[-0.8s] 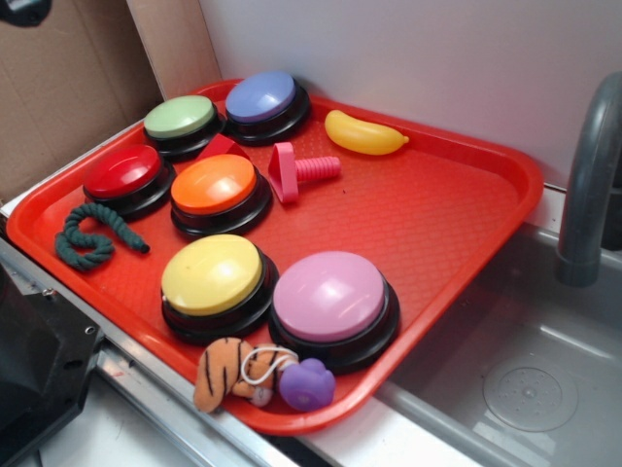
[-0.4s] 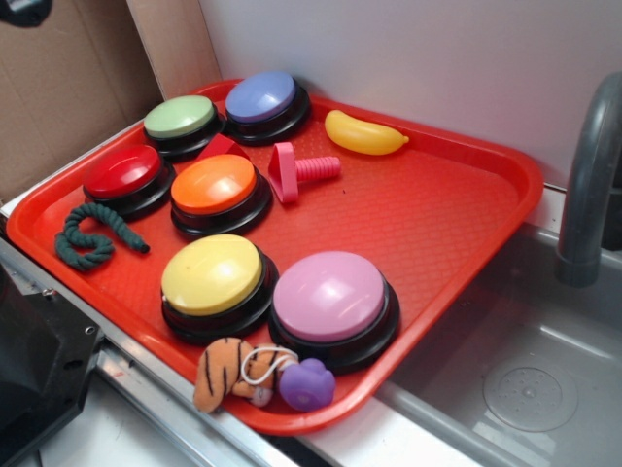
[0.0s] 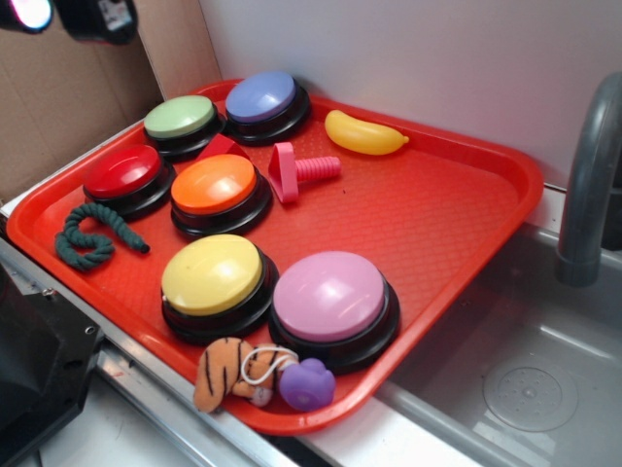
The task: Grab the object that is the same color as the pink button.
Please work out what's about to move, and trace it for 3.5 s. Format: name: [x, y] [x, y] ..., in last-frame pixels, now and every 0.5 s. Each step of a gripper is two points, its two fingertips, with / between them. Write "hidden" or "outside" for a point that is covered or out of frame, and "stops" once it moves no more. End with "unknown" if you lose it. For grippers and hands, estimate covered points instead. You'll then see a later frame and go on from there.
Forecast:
pink toy bolt: [300, 171] [300, 171] [300, 171] [300, 171] [315, 166] [318, 163] [314, 143] [286, 104]
robot's right gripper: [48, 37]/[114, 45] [145, 83]/[225, 76] [220, 136]/[298, 133] [259, 152]/[332, 150] [286, 170]/[347, 172] [300, 183]/[332, 185] [297, 158]/[325, 159] [258, 113]/[284, 117]

